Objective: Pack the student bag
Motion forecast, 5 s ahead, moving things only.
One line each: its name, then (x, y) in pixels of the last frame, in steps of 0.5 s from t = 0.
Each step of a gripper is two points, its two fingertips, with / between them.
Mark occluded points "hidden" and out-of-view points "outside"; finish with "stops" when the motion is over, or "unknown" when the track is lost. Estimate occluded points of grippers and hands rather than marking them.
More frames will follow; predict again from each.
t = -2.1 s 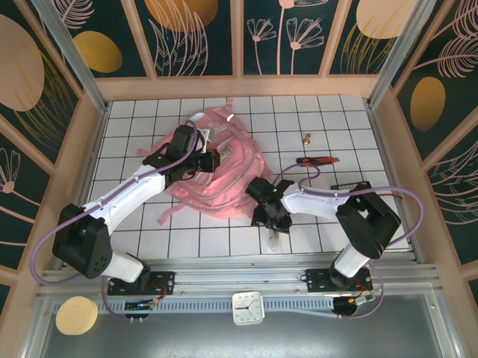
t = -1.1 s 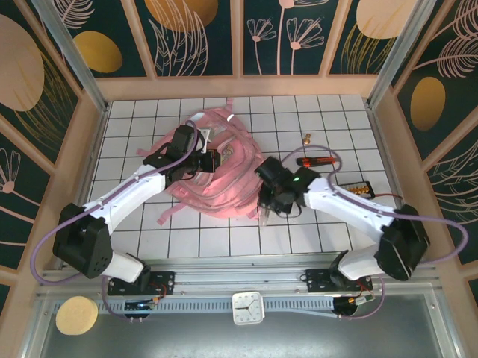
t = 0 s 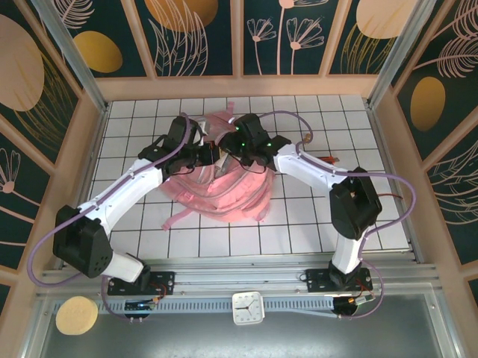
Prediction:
robot's left gripper: (217, 154)/(218, 154) (220, 157)/(221, 157) (221, 159)/(221, 159) (219, 158)/(220, 158) (221, 156)/(221, 156) (219, 156)/(228, 156) (190, 164)/(214, 157) (187, 206)/(195, 186) (194, 196)/(198, 178) (197, 194)/(201, 177) (199, 193)/(202, 180)
robot's right gripper: (222, 146)/(233, 154) (228, 151)/(242, 160) (249, 153)/(262, 161) (243, 162)/(255, 167) (246, 162)/(259, 168) (248, 161)/(261, 166) (242, 169)/(255, 174) stops

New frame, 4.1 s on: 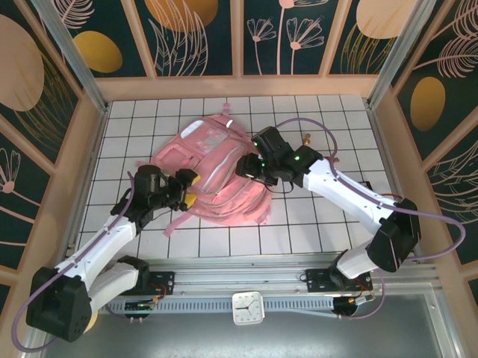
robot's left gripper: (195, 195)/(199, 178) (198, 193)/(201, 176) (200, 190)/(202, 182) (201, 183)/(202, 182) (203, 180)/(203, 180) (206, 178)/(206, 177) (206, 177)/(207, 176) (206, 178)/(207, 177) (204, 179)/(204, 178) (199, 179)/(199, 178) (192, 175)/(193, 175)
robot's right gripper: (240, 172)/(254, 177) (240, 171)/(254, 176) (239, 169)/(254, 174) (219, 189)/(235, 192) (214, 193)/(227, 195) (218, 189)/(229, 191) (223, 189)/(224, 189) (227, 191)/(228, 191) (230, 192)/(230, 191) (236, 188)/(236, 188) (232, 191)/(233, 191)

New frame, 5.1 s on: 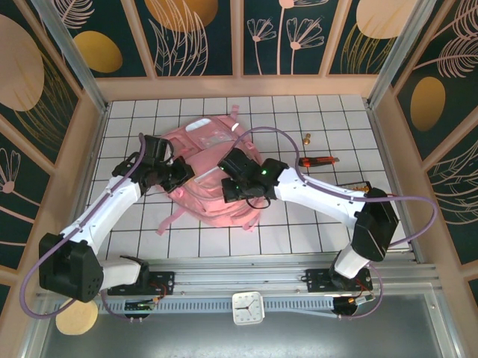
robot's left gripper: (191, 176)/(191, 175) (180, 186)/(190, 174) (201, 191)/(206, 177) (209, 196)/(212, 181) (213, 194)/(215, 184) (210, 190)/(210, 189) (209, 190)/(209, 190) (210, 191)/(210, 190) (210, 191)/(210, 190) (210, 190)/(210, 189) (204, 195)/(205, 194)
robot's right gripper: (231, 192)/(231, 192) (228, 191)/(229, 191) (227, 189)/(227, 189) (227, 190)/(227, 190) (228, 191)/(228, 190) (233, 191)/(233, 191) (226, 197)/(235, 194) (225, 200)/(233, 196) (222, 203)/(228, 201) (229, 197)/(230, 197) (248, 192)/(249, 191)

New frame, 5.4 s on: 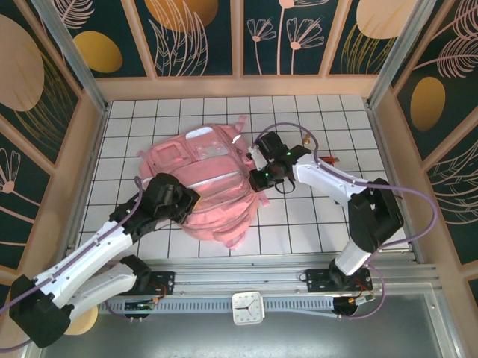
pink backpack: (202, 181) (196, 178) (191, 180) (189, 181) (189, 181) (192, 177) (197, 172) stops
robot's left gripper: (197, 199)/(197, 198) (194, 199)/(194, 198) (182, 209)/(183, 208) (178, 211)/(190, 197) (168, 212)/(182, 196) (157, 202)/(170, 188) (151, 169)/(168, 159) (165, 190)/(176, 174) (175, 197)/(182, 179) (177, 201)/(184, 185) (176, 200)/(184, 184)
robot's right gripper: (254, 186)/(254, 185) (245, 173)/(246, 173) (258, 153)/(258, 153) (240, 163)/(250, 161) (228, 161)/(237, 164) (228, 166)/(236, 169) (225, 183)/(233, 185) (234, 178)/(244, 177) (220, 187)/(229, 180) (219, 191)/(228, 184) (218, 191)/(228, 182)

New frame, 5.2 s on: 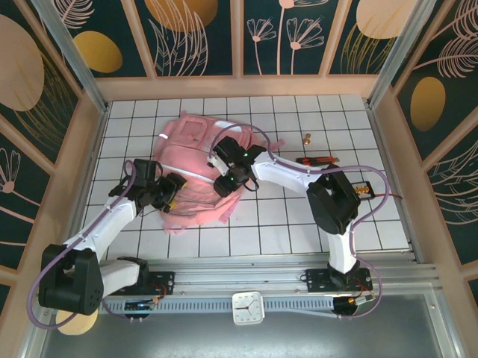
pink backpack: (200, 170) (200, 170) (201, 169) (202, 169) (202, 169) (202, 169) (210, 157) (219, 145) stops
robot's left gripper: (175, 200)/(184, 185) (173, 200)/(183, 186) (173, 204)/(183, 189) (173, 202)/(184, 188) (159, 193)/(174, 177) (173, 226)/(185, 209) (195, 208)/(209, 193) (215, 183)/(232, 169) (197, 126)/(218, 113) (154, 150)/(179, 141) (123, 175)/(149, 163)
robot's right gripper: (221, 191)/(230, 183) (229, 192)/(232, 189) (233, 188)/(234, 188) (234, 186)/(235, 184) (238, 164)/(252, 159) (254, 150)/(268, 154) (283, 135)/(297, 140) (307, 116)/(322, 119) (312, 108)/(328, 111) (314, 124)/(336, 125) (319, 152)/(341, 154)

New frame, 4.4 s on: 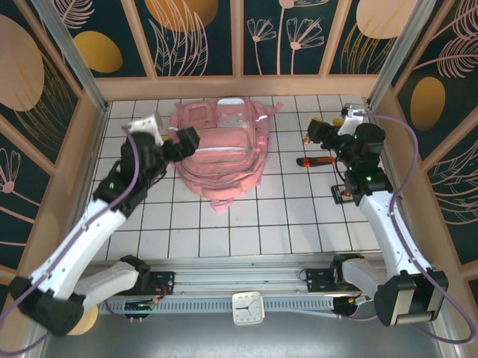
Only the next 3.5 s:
robot's left gripper: (167, 137)/(192, 129) (127, 171)/(152, 158) (116, 179)/(144, 166) (120, 178)/(148, 167) (117, 175)/(144, 165) (122, 171)/(148, 163) (126, 170)/(153, 166) (122, 166)/(149, 159)
robot's right gripper: (314, 120)/(333, 121) (320, 152)/(344, 154) (314, 151)/(339, 152) (318, 163)/(343, 164) (320, 160)/(345, 162) stops

